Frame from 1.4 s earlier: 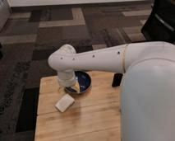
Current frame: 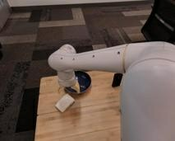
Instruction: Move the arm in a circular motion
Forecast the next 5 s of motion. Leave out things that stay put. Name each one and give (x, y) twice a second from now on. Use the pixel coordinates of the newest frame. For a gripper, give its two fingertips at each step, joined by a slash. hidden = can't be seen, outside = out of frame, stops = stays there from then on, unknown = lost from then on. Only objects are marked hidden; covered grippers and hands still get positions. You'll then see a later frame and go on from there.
robot's right gripper: (62, 92)/(79, 90) (62, 92)/(79, 90) (62, 92)/(79, 90) (62, 92)/(79, 90) (62, 92)/(79, 90) (62, 92)/(79, 90) (62, 92)/(79, 90) (62, 92)/(79, 90) (59, 91)/(77, 89) (55, 87)/(72, 83) (59, 78)/(74, 74)

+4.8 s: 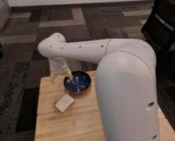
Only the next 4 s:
robot's right gripper: (56, 82)/(72, 78) (66, 73)/(80, 69) (84, 68)/(98, 65) (106, 69)/(121, 67) (116, 71)/(134, 71) (99, 85)/(118, 82) (67, 98)/(86, 87) (49, 92)/(64, 78) (54, 80)/(67, 69)

